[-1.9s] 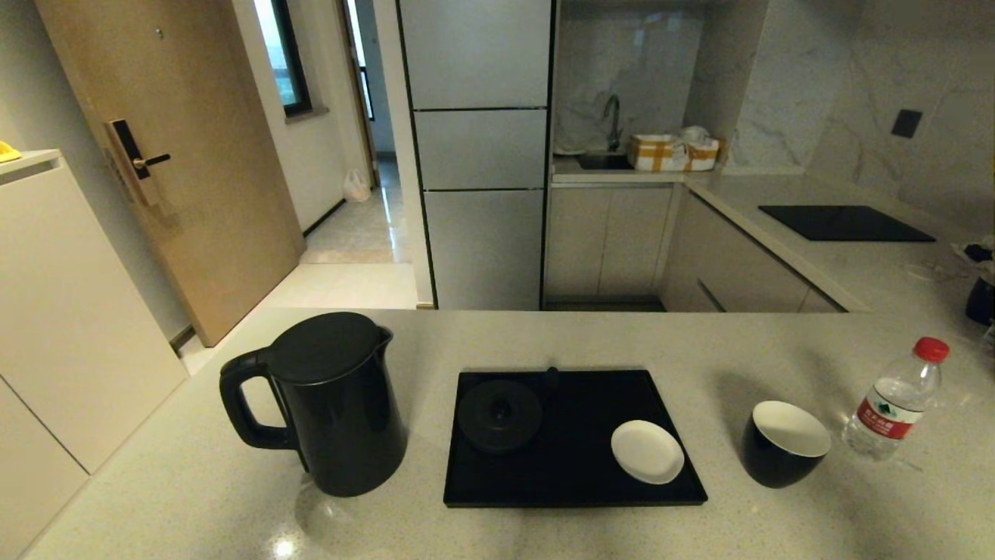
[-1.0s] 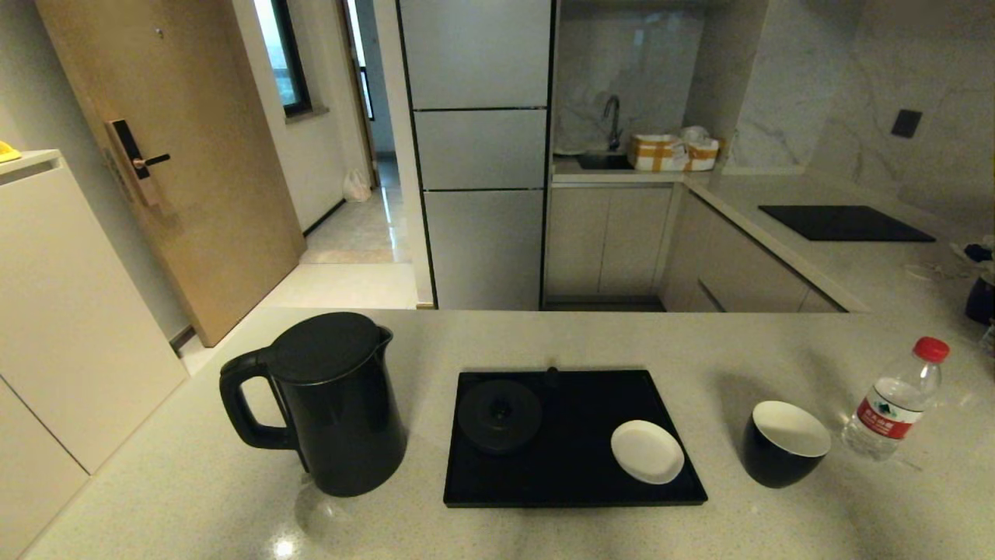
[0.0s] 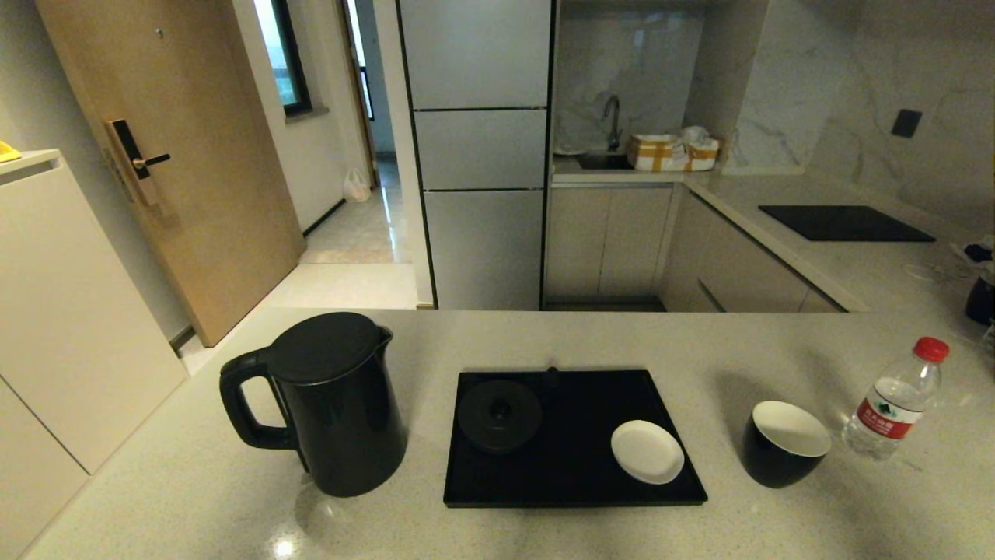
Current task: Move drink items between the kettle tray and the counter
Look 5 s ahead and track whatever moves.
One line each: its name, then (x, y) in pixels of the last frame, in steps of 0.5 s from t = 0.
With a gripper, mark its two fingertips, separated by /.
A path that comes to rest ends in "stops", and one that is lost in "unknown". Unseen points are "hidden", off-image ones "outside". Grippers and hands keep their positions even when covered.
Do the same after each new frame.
robot's left gripper: outside outside outside outside outside outside outside outside (135, 483)/(206, 473) (143, 430)/(232, 416) (197, 408)/(278, 398)

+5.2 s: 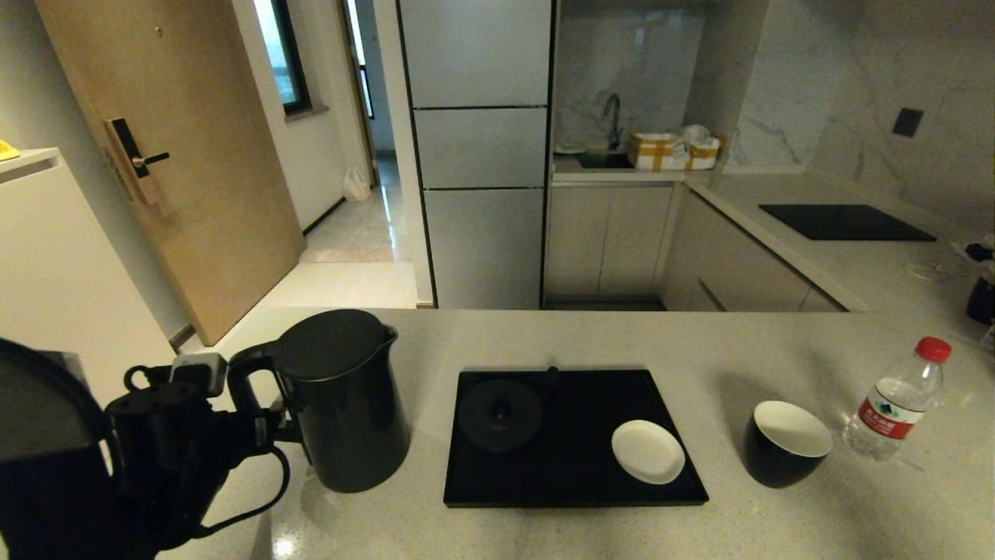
black electric kettle: (334, 398) (347, 392) (352, 389) (349, 389) (351, 386) (357, 381) (394, 352) (457, 345) (496, 358) stops
robot's left gripper: (212, 400)/(290, 392) (228, 390)/(302, 385) (234, 377)/(307, 375) (257, 375)/(289, 375) (265, 374)/(280, 374) (272, 349)/(288, 348) (305, 304)/(321, 303) (373, 300)/(388, 299) (420, 313)/(434, 314) (424, 322)/(437, 323) (414, 329)/(427, 330)

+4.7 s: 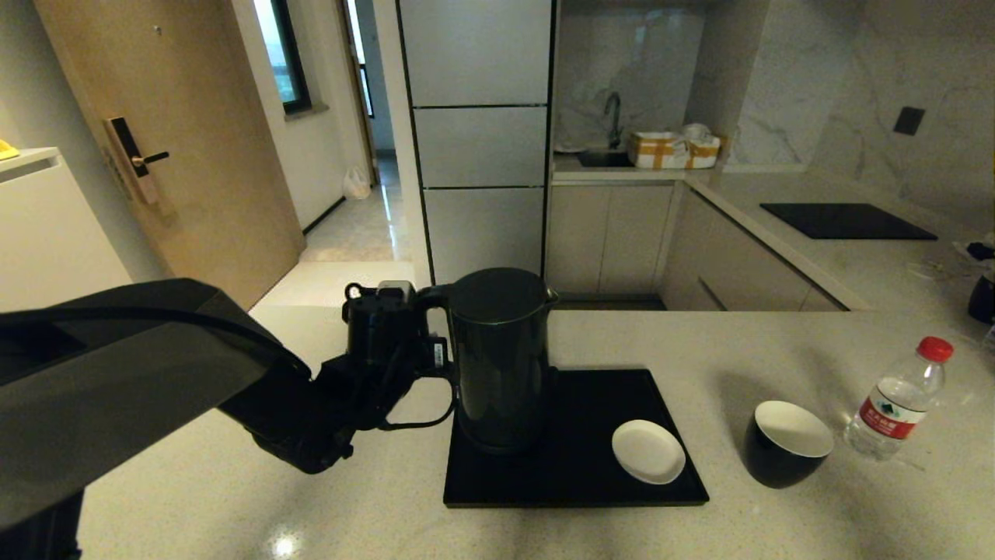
robot's left gripper: (423, 328)/(436, 328) (407, 334)/(420, 335) (410, 342)/(423, 345) (425, 349)/(438, 352) (416, 348)/(450, 356) (387, 330)/(443, 340) (349, 336)/(420, 348) (291, 341)/(376, 350) (123, 384)/(239, 380) (3, 428)/(144, 415) outside/(23, 510)

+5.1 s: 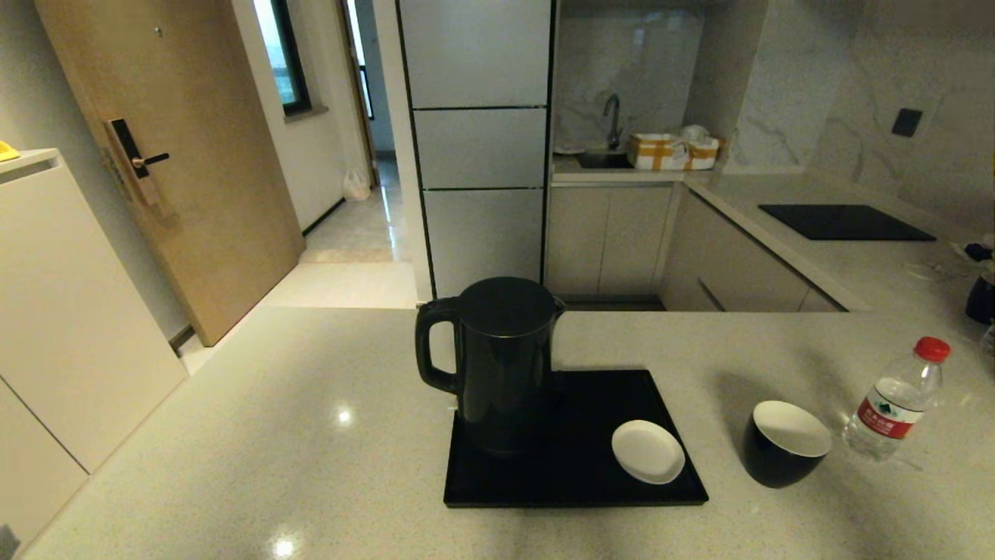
robot's left gripper: outside/(20, 518) outside outside outside outside outside stops
robot's right gripper: outside outside outside outside outside outside outside outside outside (943, 407)/(993, 423) (890, 390)/(971, 421)

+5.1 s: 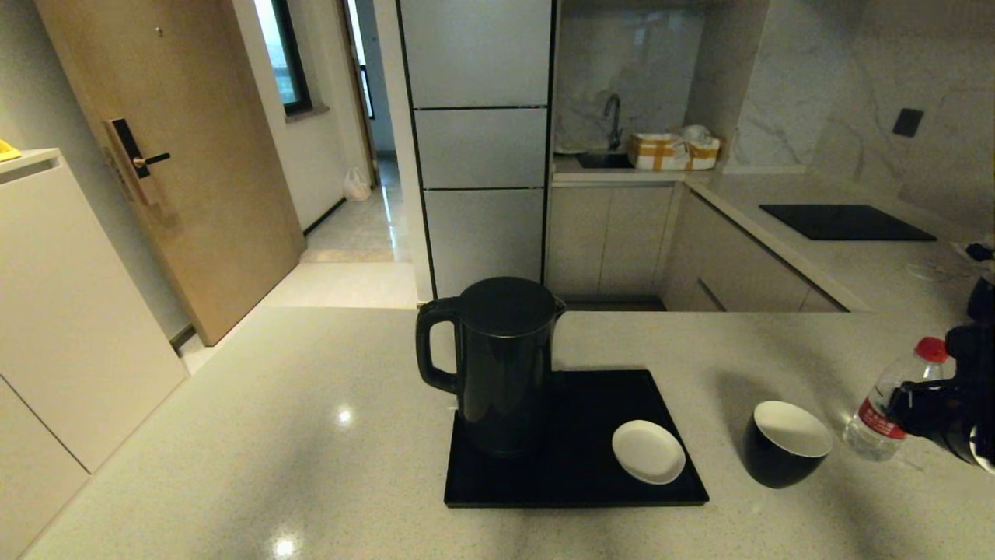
water bottle with red cap: (895, 403) (890, 398) (885, 392) (881, 371) (880, 317) (879, 264) (816, 273) (722, 313) (628, 353) (630, 357) (634, 361)
robot's right gripper: (887, 391)/(969, 423) (872, 366)/(955, 396) (850, 369)/(932, 398) (860, 367)/(901, 380) (868, 353)/(908, 366) (862, 240)/(909, 251) (744, 250)/(789, 255) (639, 301)/(672, 302) (608, 335)/(637, 336) (606, 343)/(635, 344) (616, 337)/(646, 338)

